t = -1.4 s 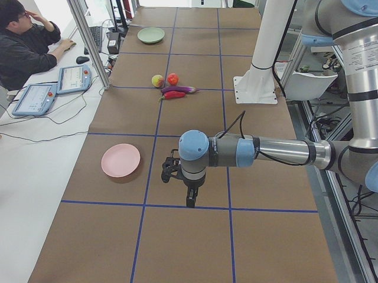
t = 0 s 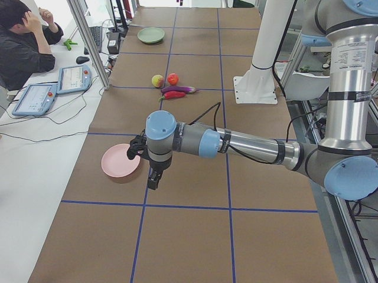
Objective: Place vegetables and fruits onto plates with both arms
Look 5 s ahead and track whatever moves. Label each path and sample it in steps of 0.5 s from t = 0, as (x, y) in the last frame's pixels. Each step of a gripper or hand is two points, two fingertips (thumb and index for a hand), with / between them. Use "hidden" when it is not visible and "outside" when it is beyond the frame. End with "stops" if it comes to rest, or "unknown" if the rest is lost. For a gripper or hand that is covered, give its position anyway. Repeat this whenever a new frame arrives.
yellow-pink peach: (158, 81) (157, 80) (157, 80) (156, 80) (155, 79) (153, 78) (153, 78) (152, 77) (153, 77) (153, 75) (150, 61)
hand (nearer the camera) on the left: (24, 21)/(26, 13) (24, 20)/(26, 12) (24, 20)/(27, 11) (24, 20)/(27, 10) (31, 20)/(35, 12) (40, 22)/(45, 17) (53, 31)/(59, 29) (67, 41)/(74, 42) (72, 47)/(79, 49) (75, 53)/(82, 54) (78, 53)/(85, 55)
hand (farther from the camera) on the right: (41, 15)/(39, 8) (42, 16)/(40, 10) (43, 16)/(41, 11) (44, 17)/(42, 12) (43, 18)/(42, 13) (44, 23)/(43, 18) (49, 37)/(51, 36) (53, 51)/(59, 53) (56, 53)/(61, 55) (58, 52)/(62, 55) (59, 51)/(64, 53)
robot's right gripper: (182, 10)/(179, 6) (174, 29)/(169, 26) (163, 57)/(159, 51) (160, 76)/(156, 68) (160, 82)/(156, 73) (155, 77)/(151, 69) (153, 77)/(148, 69) (152, 79)/(147, 71) (152, 79)/(148, 71) (155, 82)/(150, 74) (154, 81)/(151, 74)

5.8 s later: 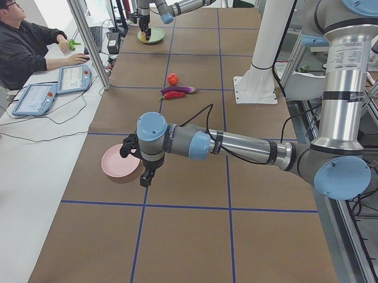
yellow-pink peach: (145, 37) (152, 31) (156, 30) (157, 32) (156, 32) (156, 32) (156, 32) hidden hidden hidden (156, 32)
round red fruit: (172, 79) (172, 79) (172, 79) (172, 79) (172, 79) (172, 79) (172, 79) (165, 71) (157, 61) (151, 50) (146, 38)
robot's right gripper: (148, 43)/(144, 38) (156, 33)/(153, 29) (154, 32)/(150, 27) (151, 38)/(149, 32) (165, 67)/(162, 59) (171, 81)/(169, 72) (174, 84)/(171, 75) (174, 85)/(172, 77) (163, 73)/(161, 66) (150, 53)/(148, 47) (147, 42)/(145, 36)

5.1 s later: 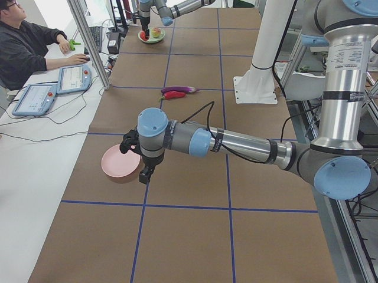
purple eggplant: (179, 90) (179, 90) (179, 90) hidden hidden hidden hidden (179, 90) (179, 90) (177, 89) (158, 83)
hand (nearer the camera) on the left: (82, 54)/(89, 57) (82, 54)/(89, 57) (82, 54)/(89, 57) (82, 54)/(89, 57) (82, 54)/(89, 57) (81, 53)/(87, 56) (73, 49)/(79, 51) (67, 45)/(72, 46) (65, 44)/(70, 46) (62, 43)/(68, 45) (60, 42)/(65, 44)
hand (farther from the camera) on the right: (63, 48)/(68, 50) (63, 48)/(68, 50) (63, 48)/(68, 50) (63, 48)/(68, 50) (63, 48)/(68, 50) (62, 48)/(68, 49) (62, 46)/(68, 46) (58, 43)/(63, 43) (37, 34)/(41, 38) (19, 26)/(20, 33) (19, 24)/(18, 24)
robot's left gripper: (147, 180)/(158, 162) (148, 180)/(158, 161) (148, 180)/(158, 161) (148, 172)/(159, 154) (149, 144)/(158, 128) (163, 103)/(167, 90) (179, 89)/(180, 78) (189, 94)/(189, 84) (189, 94)/(189, 85) (188, 91)/(189, 88) (179, 80)/(179, 77)
robot's right gripper: (147, 41)/(144, 35) (149, 40)/(146, 33) (148, 33)/(146, 26) (156, 10)/(157, 5) (181, 5)/outside (188, 6)/(188, 1) stops

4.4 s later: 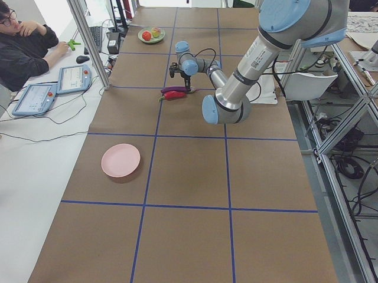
purple eggplant: (179, 90) (160, 84) (141, 78) (135, 101) (128, 126) (122, 150) (121, 153) stops
hand (farther from the camera) on the right: (19, 27)/(21, 34) (19, 24)/(18, 25) (18, 21)/(16, 17) stops
robot's left gripper: (189, 91)/(189, 88) (181, 81)/(181, 78) (156, 81)/(156, 78) (121, 118)/(123, 114) (119, 160)/(123, 156) (129, 162)/(134, 156) (128, 138)/(137, 126) (148, 104)/(151, 93) (167, 97)/(167, 87) (175, 99)/(173, 91) (175, 97)/(174, 94)

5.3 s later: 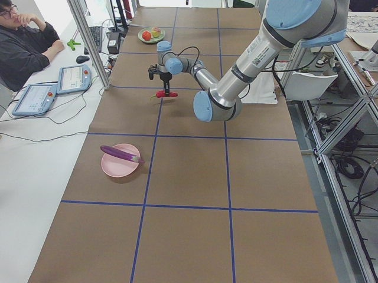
red chili pepper: (165, 94) (144, 120) (122, 145) (108, 164) (116, 166) stops
robot's left gripper: (167, 97)/(167, 94) (138, 114)/(140, 112) (110, 151)/(114, 148) (105, 165)/(112, 159) (105, 158)/(116, 147) (112, 162)/(121, 147) (140, 168)/(144, 150) (162, 185)/(168, 165) (166, 189)/(172, 169) (169, 190)/(174, 169) (175, 194)/(179, 173)

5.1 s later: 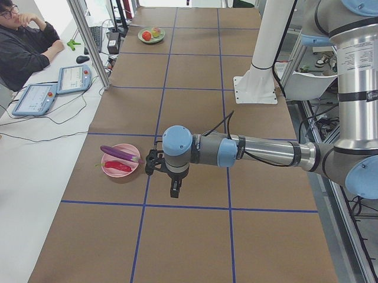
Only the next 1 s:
robot's left gripper: (176, 193)/(180, 172) (181, 196)/(184, 174) (183, 198)/(186, 177)

